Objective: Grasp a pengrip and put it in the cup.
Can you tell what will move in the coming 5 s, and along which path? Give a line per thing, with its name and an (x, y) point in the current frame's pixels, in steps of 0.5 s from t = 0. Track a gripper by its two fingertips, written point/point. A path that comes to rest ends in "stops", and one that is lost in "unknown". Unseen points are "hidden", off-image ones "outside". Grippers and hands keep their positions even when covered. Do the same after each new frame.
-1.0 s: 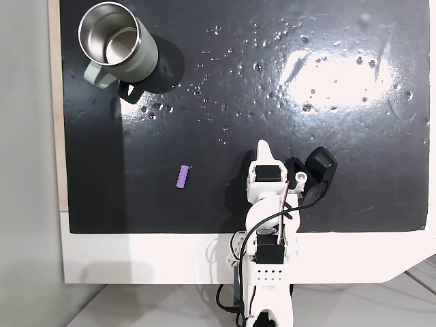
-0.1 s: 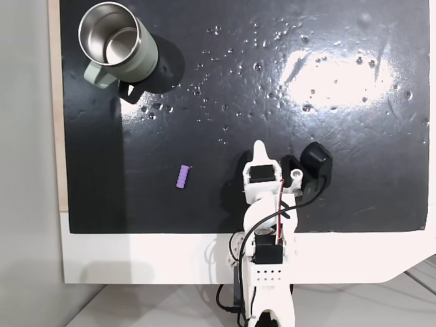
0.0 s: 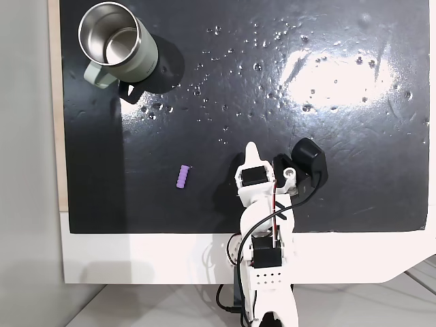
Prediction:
gripper: (255, 143)/(255, 143) (224, 158)/(224, 158) (201, 172)/(195, 168) (199, 180)/(183, 171) (197, 177)/(180, 169) (194, 178)/(194, 178) (184, 142)/(183, 141) (151, 103)/(150, 102) (122, 64)/(121, 63) (121, 28)/(120, 27) (117, 24)/(117, 23)

